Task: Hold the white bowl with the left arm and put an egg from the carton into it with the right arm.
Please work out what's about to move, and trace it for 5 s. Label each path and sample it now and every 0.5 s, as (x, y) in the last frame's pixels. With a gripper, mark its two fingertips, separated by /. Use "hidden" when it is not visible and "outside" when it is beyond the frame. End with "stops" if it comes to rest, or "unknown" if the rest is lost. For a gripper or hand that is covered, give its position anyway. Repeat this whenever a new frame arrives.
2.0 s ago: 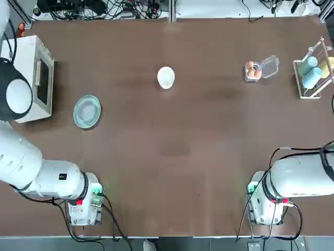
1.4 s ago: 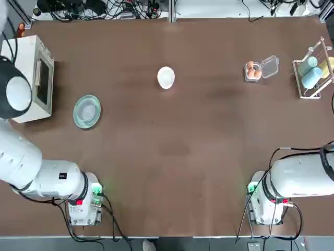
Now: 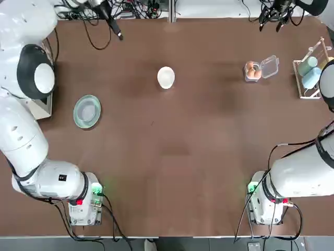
left gripper: (122, 40)/(120, 31) (134, 54)/(131, 43) (144, 67)/(145, 54) (150, 75)/(153, 61) (154, 81)/(157, 67) (156, 84)/(159, 70) (156, 85)/(160, 71) (157, 86)/(160, 72) stops
right gripper: (260, 31)/(277, 32) (255, 37)/(270, 38) (250, 44)/(266, 44) (248, 52)/(262, 52) (247, 58)/(260, 58) (245, 62)/(258, 62) (245, 64)/(257, 64) (246, 64)/(257, 64) (246, 64)/(257, 65) (246, 65)/(256, 66) (247, 65)/(255, 66)

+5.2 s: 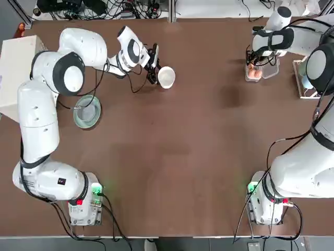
brown egg: (250, 66) (249, 62) (246, 53) (218, 54) (191, 55) (176, 61) (171, 71) (168, 76) stops
left gripper: (159, 84)/(161, 72) (159, 84)/(161, 72) (159, 84)/(161, 72) (159, 84)/(161, 72) (159, 84)/(161, 72) (159, 84)/(161, 72) (159, 84)/(161, 72) (158, 84)/(161, 71) (157, 81)/(160, 67) (144, 70)/(147, 54) (126, 53)/(128, 35)
right gripper: (247, 65)/(254, 66) (246, 61)/(253, 62) (243, 51)/(250, 52) (216, 51)/(222, 54) (188, 51)/(194, 57) (174, 57)/(179, 63) (169, 66)/(174, 73) (169, 66)/(175, 75) (178, 52)/(187, 63) (201, 42)/(213, 50) (229, 39)/(243, 41)

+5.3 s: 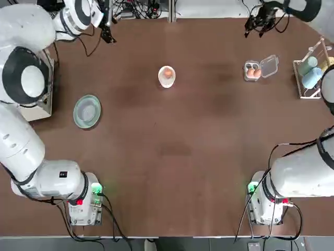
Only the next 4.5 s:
left gripper: (115, 42)/(116, 24) (102, 32)/(103, 16) (87, 23)/(90, 10) (77, 18)/(82, 7) outside outside outside outside outside outside
right gripper: (246, 37)/(260, 37) (269, 18)/(287, 19) (277, 14)/(297, 15) (277, 17)/(297, 19) (278, 16)/(297, 18) (278, 15)/(298, 17) stops

